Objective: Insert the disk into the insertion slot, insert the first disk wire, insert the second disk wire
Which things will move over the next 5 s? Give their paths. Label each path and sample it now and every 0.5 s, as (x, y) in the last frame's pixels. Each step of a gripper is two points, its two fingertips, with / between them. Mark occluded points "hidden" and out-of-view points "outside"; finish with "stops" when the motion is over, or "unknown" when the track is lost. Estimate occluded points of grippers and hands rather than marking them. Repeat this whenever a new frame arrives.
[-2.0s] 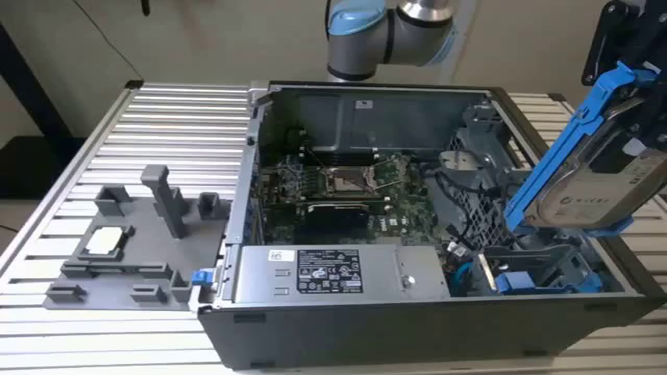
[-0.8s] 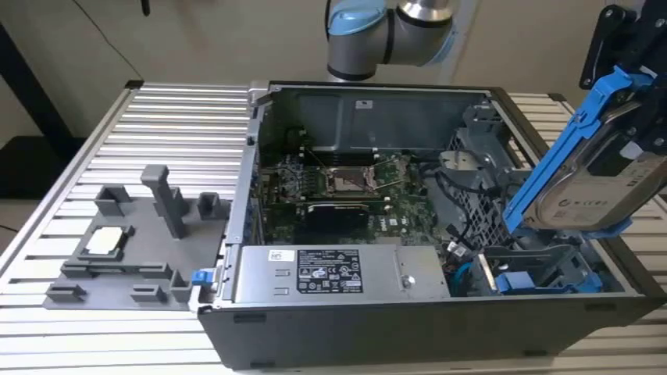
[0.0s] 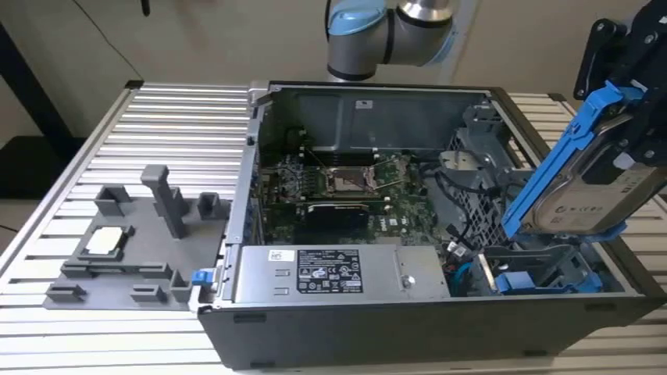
hard disk in blue caddy: (607, 170) (603, 173) (600, 176) (597, 179) (594, 182) (591, 186) (589, 190) (586, 194) (582, 200) (578, 205) (574, 209)
gripper: (578, 160)/(594, 179) (577, 163)/(593, 182) (572, 165)/(587, 184) (568, 170)/(584, 189) (565, 174)/(581, 193) (563, 179)/(578, 197) (561, 182)/(576, 201) (560, 187)/(575, 206) (556, 192)/(571, 211) (555, 197)/(569, 216) (553, 200)/(567, 219)

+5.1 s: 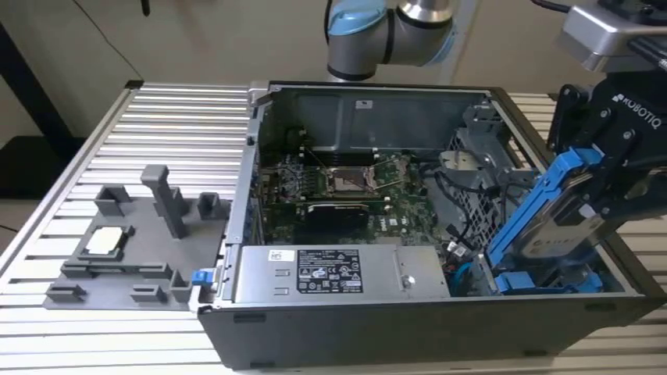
hard disk in blue caddy: (573, 209) (570, 214) (564, 219) (559, 225) (554, 229) (553, 231) (552, 233) (551, 239) stops
gripper: (552, 201)/(566, 220) (549, 206)/(562, 225) (545, 211)/(558, 230) (541, 217)/(553, 236) (537, 222)/(549, 241) (536, 223)/(548, 242) (535, 223)/(547, 243) (532, 218)/(551, 248) (532, 218)/(551, 249) (534, 224)/(547, 245) (534, 225)/(545, 243)

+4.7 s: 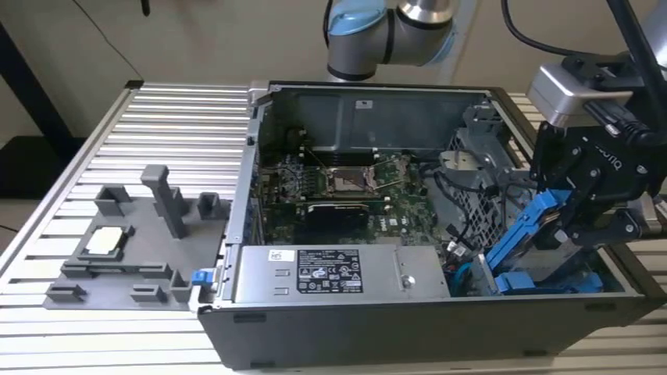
hard disk in blue caddy: (547, 239) (546, 239) (540, 249) (526, 273) (523, 278) stops
gripper: (535, 225)/(546, 244) (533, 224)/(544, 243) (532, 224)/(544, 243) (531, 221)/(546, 245) (536, 213)/(552, 238) (540, 208)/(556, 233) (541, 208)/(558, 233) (548, 207)/(564, 232) (556, 206)/(573, 231) (565, 205)/(582, 230) (572, 204)/(590, 229)

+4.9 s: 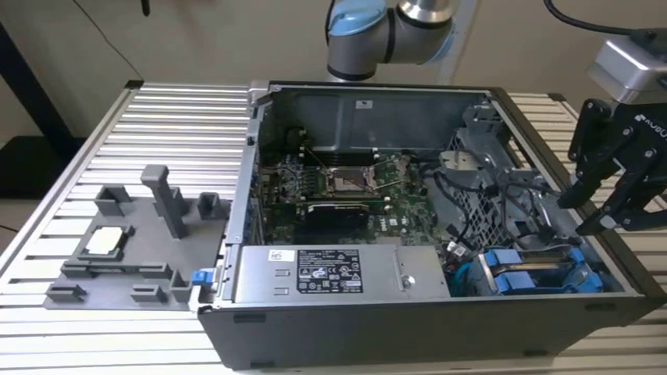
gripper: (572, 205)/(590, 229) (571, 200)/(589, 225) (576, 199)/(595, 223) (569, 191)/(586, 214) (562, 186)/(579, 208) (562, 187)/(579, 208) (565, 187)/(583, 208) (565, 187)/(584, 208) (564, 187)/(583, 208) (564, 187)/(583, 208) (568, 192)/(577, 203)

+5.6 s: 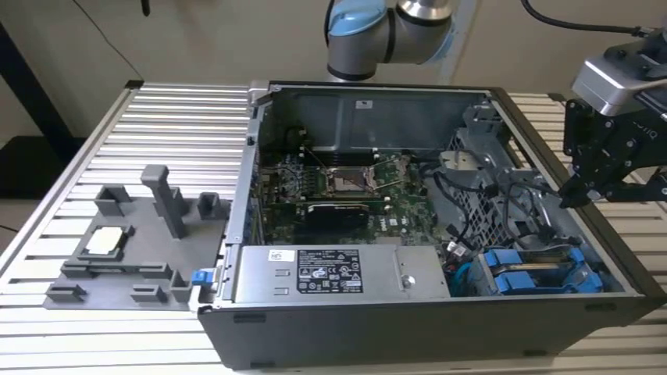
gripper: (570, 194)/(575, 201) (570, 194)/(575, 201) (570, 194)/(575, 201) (569, 197)/(574, 204) (569, 203)/(574, 210) (568, 211)/(573, 217) (563, 217)/(569, 224) (558, 221)/(564, 228) (561, 229)/(566, 236) (560, 233)/(565, 240) (560, 235)/(565, 243)

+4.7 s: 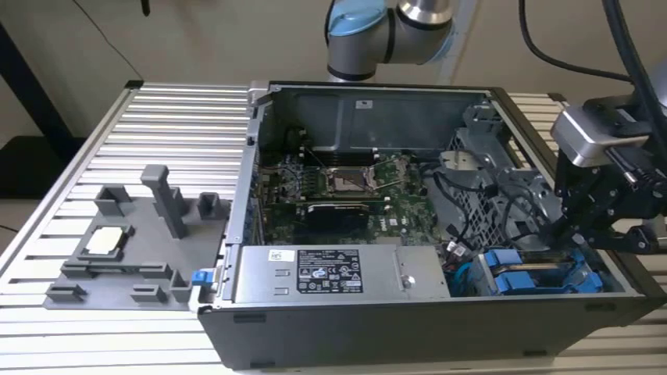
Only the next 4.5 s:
gripper: (560, 234)/(565, 242) (560, 235)/(564, 243) (558, 238)/(562, 246) (556, 240)/(561, 247) (557, 241)/(561, 248) (557, 242)/(561, 249) (556, 242)/(561, 249) (556, 243)/(560, 250) stops

